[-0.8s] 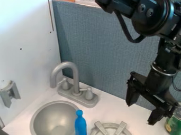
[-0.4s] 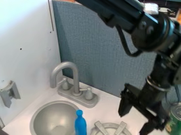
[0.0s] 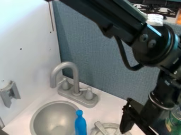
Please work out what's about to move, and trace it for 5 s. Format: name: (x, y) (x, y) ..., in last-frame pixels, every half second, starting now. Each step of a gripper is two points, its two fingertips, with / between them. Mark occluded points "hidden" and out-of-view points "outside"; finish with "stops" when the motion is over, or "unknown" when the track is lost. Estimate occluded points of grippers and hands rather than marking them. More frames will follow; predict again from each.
black robot gripper: (122, 133)/(143, 134) outside outside outside outside outside outside outside outside outside (108, 133)/(110, 134)

